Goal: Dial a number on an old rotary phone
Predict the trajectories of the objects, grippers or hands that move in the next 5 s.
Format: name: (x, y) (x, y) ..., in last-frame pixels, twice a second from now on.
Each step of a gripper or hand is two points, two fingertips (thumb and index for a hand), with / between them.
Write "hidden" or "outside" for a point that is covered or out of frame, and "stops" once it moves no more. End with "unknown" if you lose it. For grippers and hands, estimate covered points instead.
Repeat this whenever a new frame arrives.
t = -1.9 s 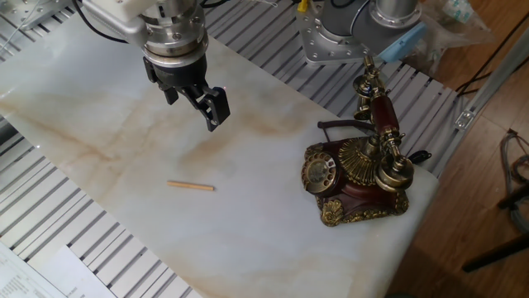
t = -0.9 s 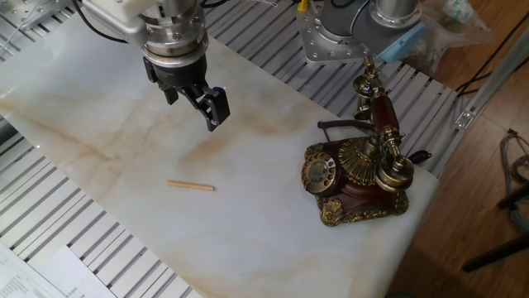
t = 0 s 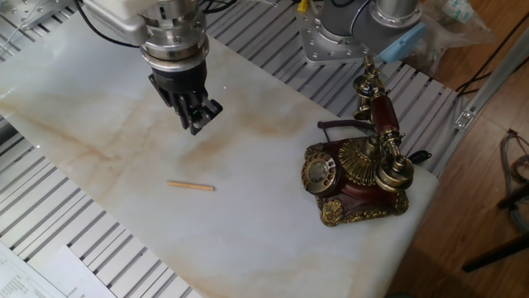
gripper: (195, 127)/(194, 126) (197, 133)/(197, 132) (202, 144)/(201, 144) (202, 145)/(202, 144) (203, 126)/(203, 126) (206, 131)/(204, 130) (212, 156)/(201, 154) (208, 164)/(199, 163) (207, 165)/(188, 167) (201, 179)/(182, 185) (199, 180)/(183, 190)

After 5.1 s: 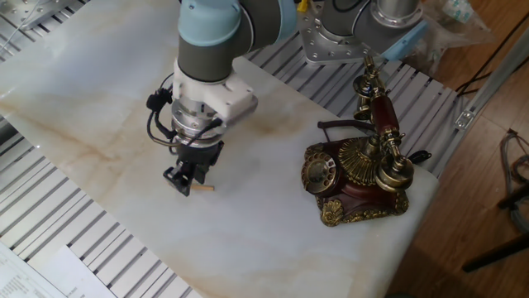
small wooden stick: (191, 185) (191, 185) (191, 185) (192, 183) (187, 177) (176, 169) (178, 162) (194, 161) (201, 163) (197, 165) (196, 171)
gripper: (200, 180)/(185, 191) (204, 177)/(193, 190) (207, 174)/(197, 189) (206, 182)/(206, 183) (205, 186)/(205, 186) (182, 176)/(181, 176) (170, 166)/(170, 166) (182, 165)/(182, 165) (193, 168)/(193, 167) (187, 169)/(187, 169) (188, 177)/(188, 177)

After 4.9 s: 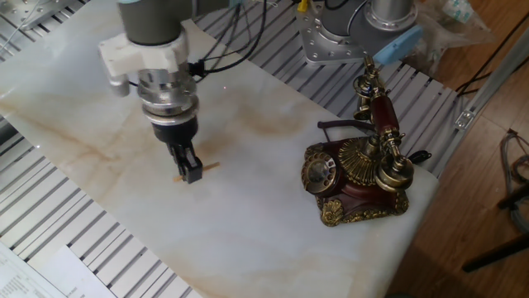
small wooden stick: (197, 171) (193, 171) (194, 167) (223, 170) (242, 171) (259, 168) (270, 164) (276, 163) (280, 162) (285, 167) (291, 170)
human hand: outside outside outside outside outside outside (345, 296)/(344, 294) (346, 296)/(344, 294) (346, 296)/(345, 294) (348, 296)/(345, 289) (356, 280)/(348, 268)
gripper: (186, 176)/(186, 176) (184, 177)/(183, 177) (185, 174)/(185, 173) (212, 175)/(212, 175) (232, 178)/(232, 177) (248, 178)/(248, 178) (263, 170)/(262, 170) (267, 168)/(266, 168) (271, 166)/(271, 166) (276, 170)/(276, 169) (281, 173)/(281, 173)

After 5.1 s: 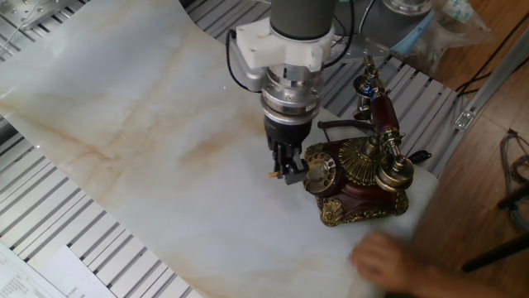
small wooden stick: (292, 171) (299, 171) (302, 170) (304, 169) (305, 167) (305, 165) (305, 163) (304, 161) (304, 161) (304, 163) (306, 165)
human hand: (359, 272)/(350, 258) (353, 208)/(343, 191) (340, 183)/(325, 163) (333, 173)/(321, 157) (329, 171)/(320, 153) (331, 169)/(322, 150) (331, 167)/(323, 149) (331, 166)/(323, 148) (330, 166)/(323, 148) (330, 167)/(323, 149) (331, 169)/(325, 152)
gripper: (283, 174)/(283, 173) (291, 173)/(291, 173) (294, 173)/(294, 172) (296, 172)/(296, 172) (297, 171)/(297, 170) (297, 166)/(297, 165) (299, 165)/(299, 164) (297, 163)/(297, 163) (296, 162)/(295, 161) (296, 165)/(296, 164) (297, 168)/(297, 167)

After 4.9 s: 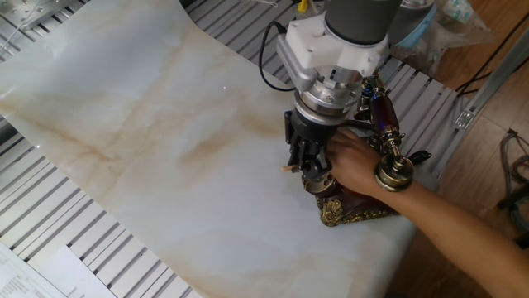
small wooden stick: (305, 165) (309, 167) (312, 167) (312, 168) (312, 169) (312, 174) (306, 185) (297, 192) (291, 189) (286, 181) (274, 161)
human hand: (331, 169)/(325, 151) (333, 172)/(328, 154) (335, 174)/(330, 156) (335, 175)/(330, 157) (336, 176)/(331, 158) (336, 181)/(330, 163) (330, 195)/(324, 176) (321, 200)/(314, 182) (313, 197)/(308, 179) (321, 205)/(313, 185) (339, 246)/(329, 228)
gripper: (297, 167)/(296, 167) (300, 168)/(299, 168) (303, 169)/(303, 168) (305, 167)/(305, 167) (306, 169)/(306, 169) (306, 175)/(305, 175) (299, 184)/(299, 184) (288, 196)/(288, 195) (276, 190)/(276, 189) (279, 189)/(279, 188) (274, 170)/(274, 170)

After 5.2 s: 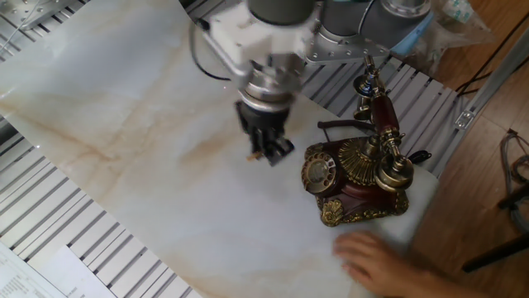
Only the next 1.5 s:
small wooden stick: (267, 151) (243, 148) (229, 162) (228, 180)
human hand: (343, 266)/(334, 252) (331, 276)/(321, 267) (328, 280)/(319, 272) (329, 280)/(320, 272)
gripper: (262, 155)/(261, 155) (235, 153)/(234, 153) (228, 166)/(220, 161) (230, 173)/(217, 166)

